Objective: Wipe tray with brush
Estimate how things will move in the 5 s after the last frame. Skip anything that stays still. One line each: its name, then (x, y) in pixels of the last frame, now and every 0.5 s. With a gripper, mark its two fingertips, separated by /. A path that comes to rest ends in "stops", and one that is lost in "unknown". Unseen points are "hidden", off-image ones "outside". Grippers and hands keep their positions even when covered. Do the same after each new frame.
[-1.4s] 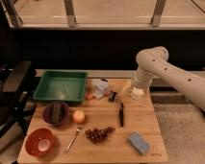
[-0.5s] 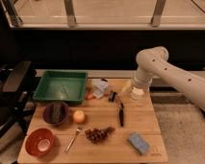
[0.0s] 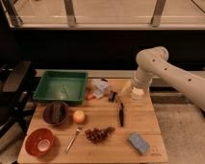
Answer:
robot's right gripper: (126, 93)/(148, 96) (126, 93)/(148, 96) (125, 91)/(147, 93) (119, 93)/(140, 95) (113, 99)/(132, 99) (112, 99)/(131, 100) (110, 101)/(128, 103) (111, 105)/(128, 107) (112, 107)/(128, 110) (119, 108)/(123, 109) (120, 109)/(121, 109)

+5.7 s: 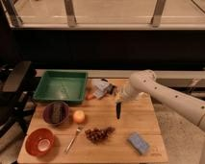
black-handled brush: (117, 100) (118, 94) (111, 93) (101, 93) (92, 93) (85, 86) (79, 87) (76, 90) (78, 91) (81, 89) (77, 83)
robot's right gripper: (121, 103)/(122, 103) (124, 96)/(125, 97) (109, 95)/(110, 95) (97, 94)/(98, 94) (97, 94)/(98, 94) (91, 88)/(92, 87) (86, 88)/(87, 87) (82, 89)/(83, 88) (83, 91)/(84, 90) (86, 88)/(87, 87) (83, 80)/(84, 79)

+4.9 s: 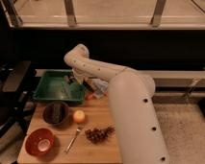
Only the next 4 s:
black-handled brush: (79, 82) (71, 84) (73, 88) (81, 87) (78, 83) (77, 85) (82, 88) (81, 81) (72, 78)
green tray: (61, 86) (61, 86) (61, 86) (61, 86) (61, 86) (62, 86) (65, 86) (68, 86) (68, 86)
robot's right gripper: (85, 81)/(86, 80) (74, 80)/(75, 79) (77, 89)/(78, 88) (88, 87)/(89, 86) (83, 81)/(83, 80) (77, 85)/(78, 84) (89, 87)/(90, 87) (87, 78)/(88, 78) (76, 78)/(77, 77)

